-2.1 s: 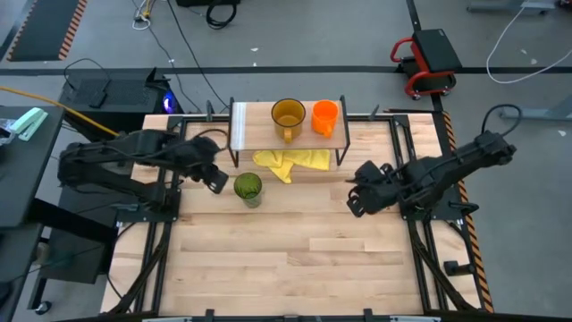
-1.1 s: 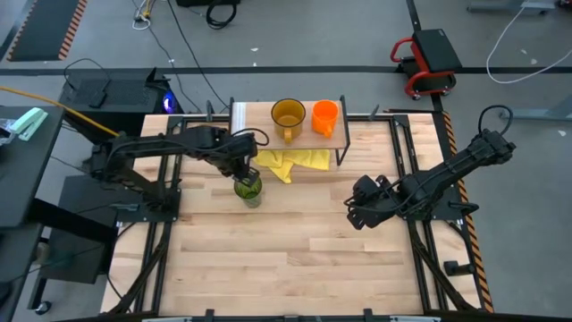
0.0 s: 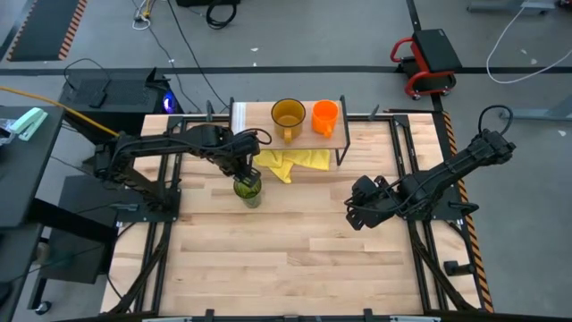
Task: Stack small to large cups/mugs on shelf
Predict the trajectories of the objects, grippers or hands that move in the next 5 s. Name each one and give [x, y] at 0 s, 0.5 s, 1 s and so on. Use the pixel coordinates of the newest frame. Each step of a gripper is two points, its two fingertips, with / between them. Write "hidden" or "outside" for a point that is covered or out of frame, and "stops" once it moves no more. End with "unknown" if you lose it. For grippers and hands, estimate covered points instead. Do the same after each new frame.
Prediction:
green translucent tumbler: [248, 190] [248, 190] [248, 190] [249, 186] [250, 182] [251, 178] [251, 157] [250, 136] [249, 115] stops
robot's left gripper: [239, 175]/[244, 178] [238, 175]/[242, 178] [237, 177]/[242, 180] [239, 178]/[243, 180] [242, 180]/[242, 181] [241, 168]/[241, 168] [232, 128]/[233, 128] [239, 109]/[239, 109] stops

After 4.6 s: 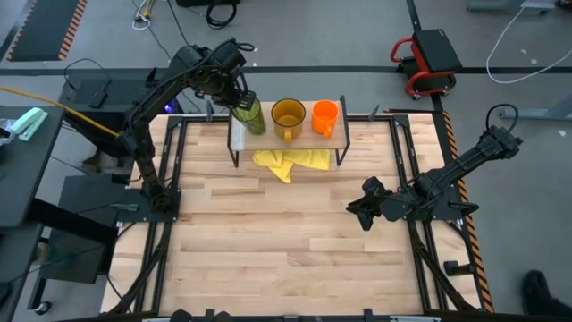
robot's left gripper: [234, 107]/[235, 107] [234, 107]/[236, 108] [233, 107]/[236, 108] [230, 106]/[236, 107] [218, 101]/[225, 103] [197, 107]/[203, 109] [185, 118]/[189, 121] [204, 134]/[207, 140] [203, 151]/[201, 157] [202, 159]/[199, 166] [187, 155]/[183, 163]
robot's right gripper: [346, 209]/[349, 206] [346, 209]/[349, 206] [346, 209]/[349, 206] [347, 209]/[349, 206] [347, 209]/[349, 206] [348, 220]/[349, 217] [362, 212]/[360, 208] [384, 205]/[378, 200] [394, 206]/[387, 201] [396, 183]/[389, 177] [459, 177]/[454, 170]

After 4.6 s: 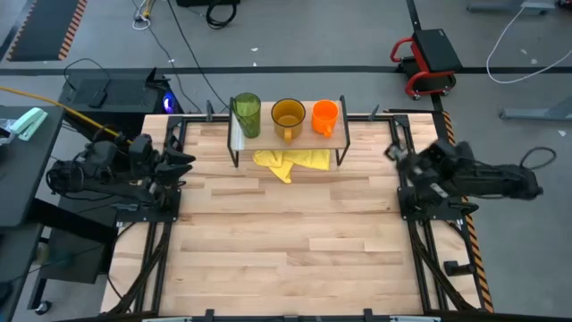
robot's left gripper: [198, 159]/[195, 166] [182, 153]/[179, 162] [161, 147]/[157, 156] [160, 150]/[156, 159] [194, 167]/[190, 174] [213, 181]/[210, 187] [219, 191]/[218, 197] stops
robot's right gripper: [407, 180]/[400, 174] [465, 178]/[460, 170] [476, 177]/[471, 169] [476, 173]/[471, 165] [435, 171]/[430, 165] [395, 184]/[390, 179] [365, 195]/[362, 191] stops

